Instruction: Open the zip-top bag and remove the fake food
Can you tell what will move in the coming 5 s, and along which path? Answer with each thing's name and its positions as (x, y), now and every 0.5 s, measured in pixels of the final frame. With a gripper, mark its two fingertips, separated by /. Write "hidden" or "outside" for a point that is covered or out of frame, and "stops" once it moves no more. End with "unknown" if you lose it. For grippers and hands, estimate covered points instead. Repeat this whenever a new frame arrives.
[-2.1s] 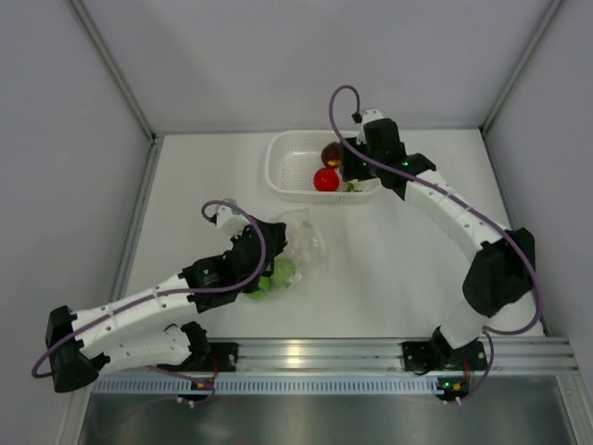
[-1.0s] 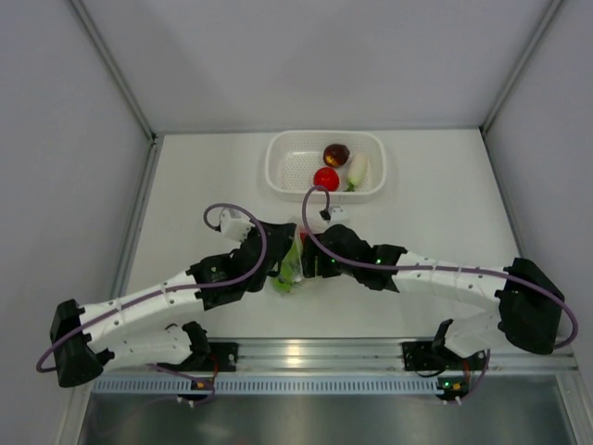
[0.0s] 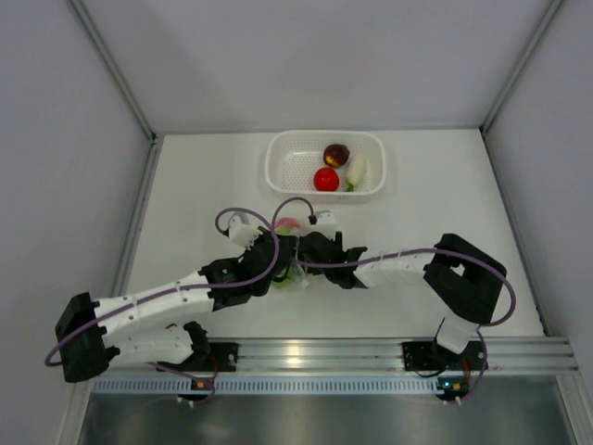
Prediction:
clear zip-top bag: (288, 252) (286, 252) (284, 249) (279, 247) (276, 247) (277, 247) (275, 248) (273, 248) (272, 248) (271, 248) (266, 249)
bumpy green fruit: (289, 263) hidden hidden hidden (283, 241) (302, 235) (315, 213) (324, 167) (292, 158) (307, 155) (306, 162)
smooth green apple: (282, 240) (280, 241) hidden hidden (266, 235) (276, 240) (283, 249) (271, 249) (266, 249) (264, 251) (267, 255)
small striped green watermelon: (283, 274) (279, 274) (276, 272) (269, 267) (267, 268) (265, 266) (258, 264) hidden hidden hidden (248, 269)
red apple: (288, 230) (281, 229) (271, 227) (261, 225) (261, 224) (267, 222) (264, 223) (259, 226) stops
robot's left gripper: (294, 238)/(294, 238) (294, 238)/(294, 238) (297, 234)/(297, 234) (298, 239)/(298, 239) (277, 242)/(277, 242) (271, 240)/(271, 240) (265, 238)/(265, 238) (261, 234)/(261, 234) (261, 233)/(261, 233) (263, 231)/(263, 231) (274, 228)/(274, 228)
robot's right gripper: (299, 260)/(324, 257) (292, 253)/(318, 245) (286, 242)/(313, 236) (273, 235)/(299, 232) (280, 246)/(302, 243) (286, 239)/(308, 231) (323, 195)/(348, 191) (318, 168)/(341, 165) (298, 170)/(325, 160) (314, 203)/(331, 198) (284, 242)/(299, 236)

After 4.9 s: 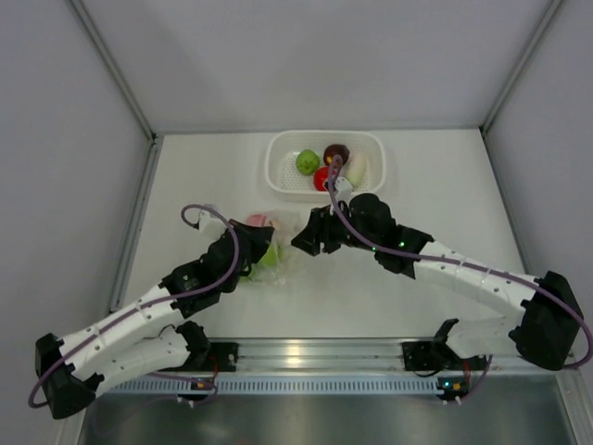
smooth green apple: (266, 254) (269, 257) (265, 259) (265, 260) (271, 262) (289, 255) (318, 216) (322, 157) (295, 172) (299, 173) (290, 182)
small striped green watermelon: (248, 269) (248, 271) (246, 275) (246, 276) (250, 276) (252, 274) (250, 272) (245, 272) (241, 272) (259, 268) (261, 268)
red apple: (258, 227) (260, 228) (254, 230) (249, 234) (251, 238) (260, 240) (264, 241) (256, 243) (249, 244) (262, 242) (263, 242)
robot's left gripper: (271, 229)/(271, 229) (279, 228)/(279, 228) (278, 229)/(278, 229) (272, 234)/(272, 234) (268, 237)/(268, 237) (270, 236)/(270, 236) (266, 238)/(266, 238) (259, 236)/(259, 236) (257, 226)/(257, 226) (264, 216)/(264, 216) (270, 216)/(270, 216)
robot's right gripper: (292, 241)/(306, 235) (274, 244)/(294, 239) (252, 247)/(275, 241) (247, 246)/(271, 240) (261, 257)/(283, 250) (273, 246)/(296, 238) (294, 227)/(319, 218) (308, 148)/(333, 145) (291, 163)/(319, 156) (304, 173)/(320, 171) (277, 230)/(289, 226)

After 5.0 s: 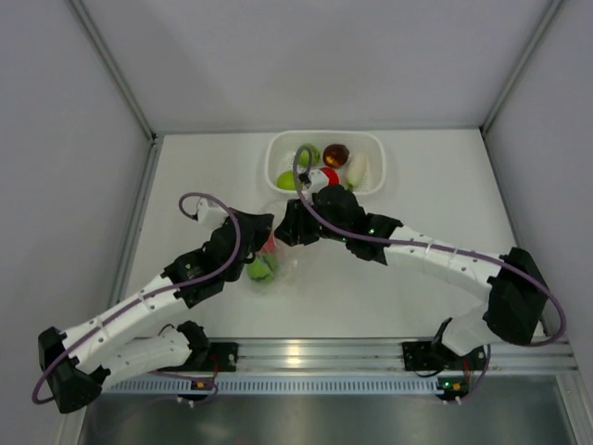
clear zip-top bag: (274, 244) (269, 248) (268, 250) (266, 252) (270, 254) (301, 258) (312, 261) (316, 264) (312, 268) stops
small striped green watermelon: (261, 268) (259, 268) (255, 267) (250, 271) (257, 273) (298, 272) (315, 277) (323, 281) (317, 278) (311, 276) (308, 274)
red apple: (263, 242) (262, 243) (261, 245) (259, 248) hidden (296, 243) (314, 245) (322, 248) hidden hidden hidden
robot's left gripper: (271, 216)/(271, 216) (268, 220)/(268, 220) (268, 224)/(268, 224) (268, 226)/(268, 226) (276, 231)/(276, 231) (283, 230)/(283, 230) (284, 240)/(284, 240) (282, 242)/(282, 242) stops
robot's right gripper: (276, 232)/(287, 229) (268, 250)/(278, 248) (268, 269)/(277, 266) (267, 278)/(274, 274) (277, 269)/(285, 266) (331, 225)/(340, 223) (332, 246)/(345, 240) (315, 264)/(333, 257) (305, 285)/(327, 275) (294, 283)/(319, 272) (294, 278)/(318, 267)

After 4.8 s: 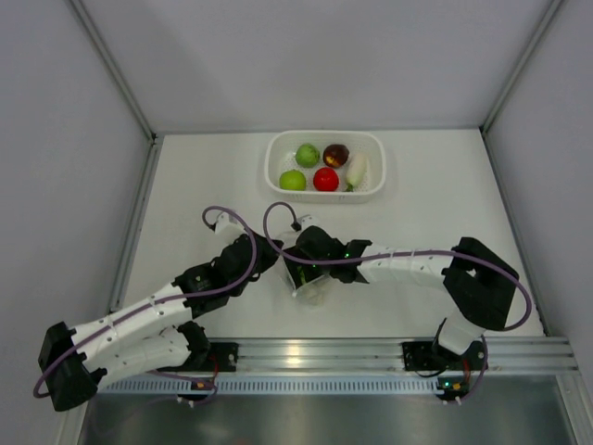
clear zip-top bag: (309, 269) (314, 271) (317, 273) (319, 273) (313, 267) (304, 263) (299, 262) (299, 262) (301, 262) (302, 263) (306, 265)
small striped green watermelon: (305, 275) (315, 272) (316, 266) (310, 259) (315, 238) (339, 185) (349, 168) (348, 182) stops
red apple: hidden hidden hidden (331, 261) (325, 259) (315, 255) (309, 254) (306, 254) (306, 255) (309, 256) (312, 256)
robot's left gripper: (280, 243)/(280, 243) (278, 243)/(278, 243) (280, 244)/(280, 244) (289, 241)/(289, 241) (276, 235)/(276, 235) (266, 237)/(266, 237) (261, 237)/(261, 237) (266, 235)/(266, 235) (270, 233)/(270, 233) (272, 233)/(272, 233) (276, 236)/(276, 236)
robot's right gripper: (291, 280)/(315, 269) (303, 277)/(327, 265) (311, 262)/(337, 251) (296, 254)/(321, 240) (302, 252)/(326, 234) (354, 161)/(387, 158) (327, 161)/(354, 156) (323, 164)/(354, 156) (315, 173)/(335, 166) (293, 246)/(306, 237) (293, 243)/(309, 237)

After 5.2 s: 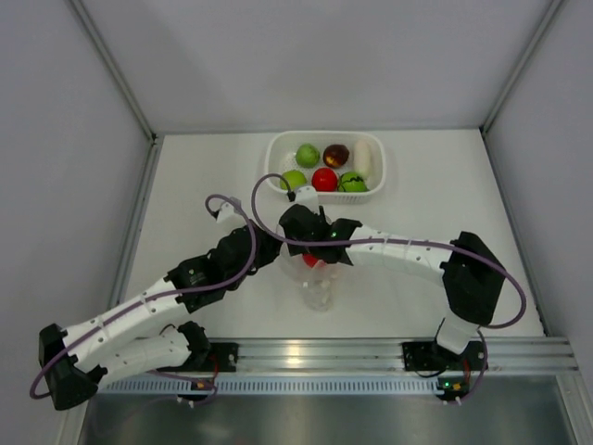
clear zip-top bag: (310, 266) (314, 265) (314, 265) (315, 273) (316, 281) (312, 281) (302, 272) (284, 260) (243, 235) (237, 238) (228, 256)
bumpy green fruit: (308, 156) (308, 156) (308, 156) (308, 156) (308, 156) (308, 156) (308, 156) (308, 156) (308, 156) (308, 156) (295, 155)
red apple: (314, 256) (317, 260) (318, 266) (318, 282) (321, 297) (318, 292) (310, 263) (304, 230) (333, 169) (346, 161) (341, 164)
dark maroon fruit: (336, 155) (336, 155) (336, 155) (336, 155) (336, 155) (336, 155) (336, 155) (336, 155) hidden (335, 156) (321, 153)
robot's left gripper: (280, 239)/(280, 239) (280, 240)/(280, 240) (279, 239)/(279, 239) (279, 240)/(279, 240) (280, 242)/(280, 242) (279, 241)/(279, 241) (284, 240)/(284, 240) (260, 230)/(260, 230) (221, 203)/(221, 203) (220, 200)/(220, 200) (252, 218)/(252, 218)
robot's right gripper: (294, 241)/(312, 236) (301, 240)/(322, 234) (301, 252)/(327, 242) (297, 274)/(322, 260) (310, 300)/(331, 284) (309, 299)/(329, 284) (288, 252)/(311, 236) (294, 235)/(317, 218) (322, 162)/(348, 158) (334, 161)/(364, 159) (350, 153)/(384, 151)

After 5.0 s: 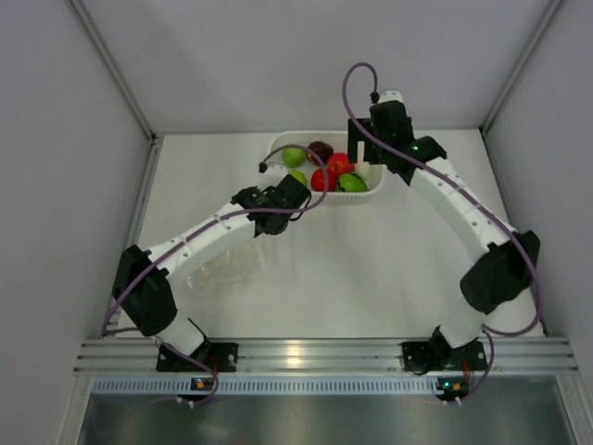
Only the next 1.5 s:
clear zip-top bag: (227, 258) (225, 262) (225, 257) (236, 270)
robot's left gripper: (253, 219)/(253, 219) (238, 220)/(272, 222) (185, 222)/(224, 214) (166, 241)/(204, 231)
robot's right gripper: (353, 153)/(388, 151) (380, 191)/(416, 189) (424, 214)/(465, 214) (441, 231)/(483, 232)

